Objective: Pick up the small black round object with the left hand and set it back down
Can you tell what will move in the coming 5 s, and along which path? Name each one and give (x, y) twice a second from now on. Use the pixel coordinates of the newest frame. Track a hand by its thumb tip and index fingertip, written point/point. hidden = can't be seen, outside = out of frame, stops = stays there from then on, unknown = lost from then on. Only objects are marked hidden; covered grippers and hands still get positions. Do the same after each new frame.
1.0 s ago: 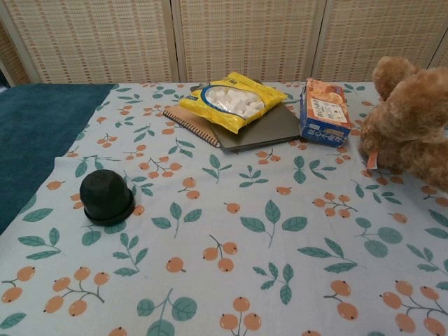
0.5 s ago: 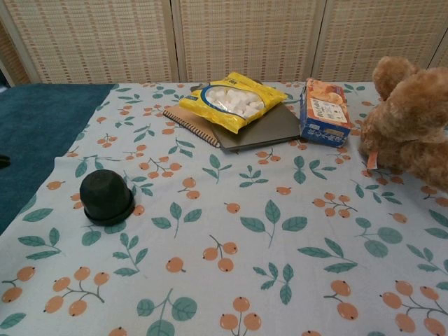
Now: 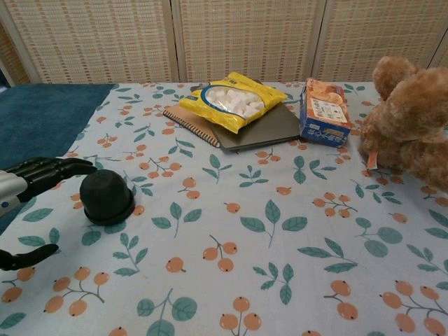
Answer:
black dice cup cover: (106, 195) (106, 195) (106, 195) (106, 195) (107, 192) (106, 188) (106, 186) (96, 161) (71, 119) (70, 112) (55, 131)
black round base tray: (109, 206) (109, 206) (109, 206) (109, 206) (109, 203) (110, 200) (111, 197) (106, 173) (78, 107) (77, 105) (62, 135)
left robot hand: (57, 247)/(97, 170) (83, 237)/(118, 168) (89, 236)/(123, 171) (99, 236)/(132, 173) (104, 232)/(132, 169) (105, 223)/(131, 163) (108, 217)/(130, 164) (107, 189)/(114, 132) (59, 99)/(71, 114) (58, 98)/(67, 109) (53, 142)/(70, 116)

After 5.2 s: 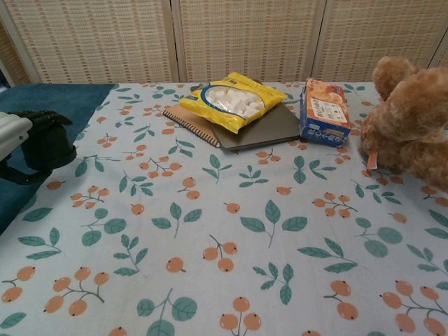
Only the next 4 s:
black dice cup cover: (46, 145) (65, 162) (85, 174) (86, 187) (86, 190) (86, 191) (82, 173) (55, 156) (43, 172)
black round base tray: (53, 156) (70, 172) (86, 189) (90, 197) (91, 200) stops
left robot hand: (50, 172)/(72, 123) (68, 190)/(92, 137) (83, 203)/(106, 145) (85, 212)/(111, 151) (78, 208)/(106, 157) (78, 206)/(103, 170) (75, 186)/(97, 149) (49, 169)/(69, 134) (32, 184)/(61, 134)

